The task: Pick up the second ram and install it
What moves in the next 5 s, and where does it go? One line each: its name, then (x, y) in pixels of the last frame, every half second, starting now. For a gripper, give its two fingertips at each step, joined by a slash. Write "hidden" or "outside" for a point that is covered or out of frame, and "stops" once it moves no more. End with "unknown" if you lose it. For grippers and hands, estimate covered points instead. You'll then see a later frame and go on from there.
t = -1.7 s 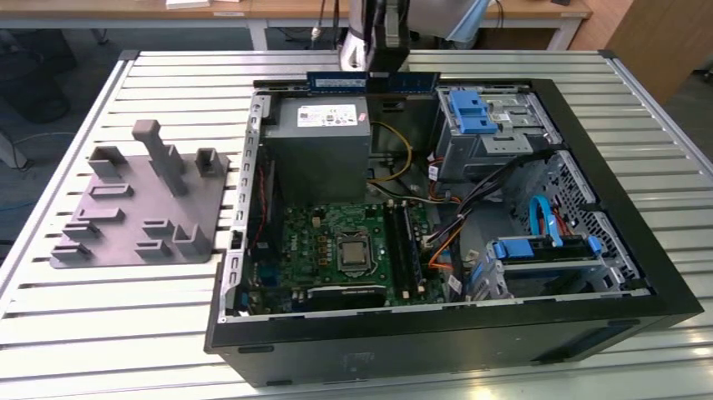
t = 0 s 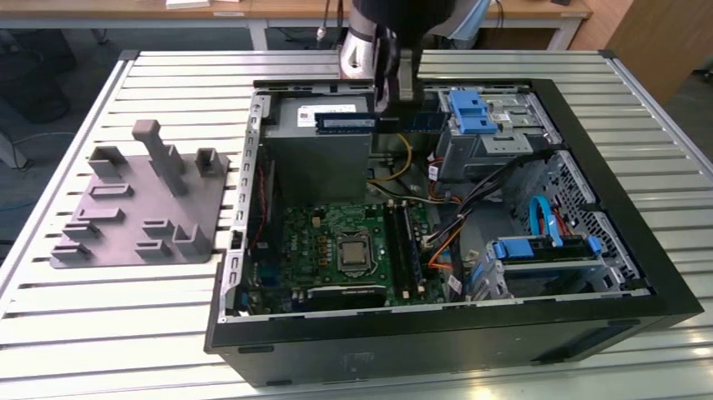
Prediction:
blue RAM stick: (381, 122) (382, 136) (383, 151) (384, 165) (385, 178) (388, 191) (390, 203) stops
gripper: (383, 128)/(383, 131) (385, 148)/(385, 151) (387, 163)/(387, 167) (387, 173)/(388, 177) (388, 183)/(389, 187) (389, 199)/(390, 202) (391, 210)/(392, 214) (397, 212)/(397, 215) stops

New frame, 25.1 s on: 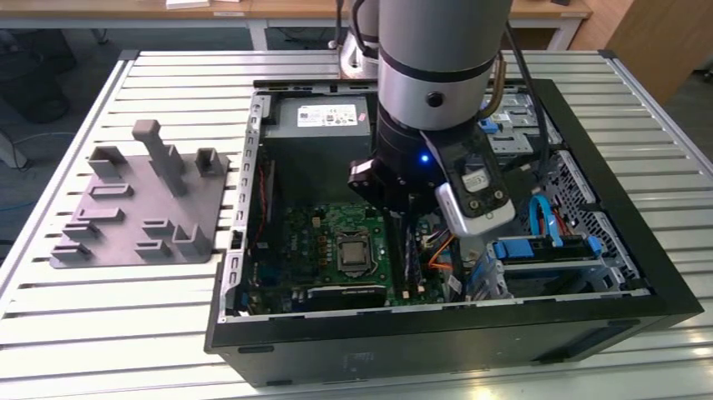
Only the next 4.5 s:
blue RAM stick: (405, 222) (407, 226) (408, 229) (407, 231) (407, 232) (407, 233) (406, 236) (405, 239) (404, 242) (404, 244)

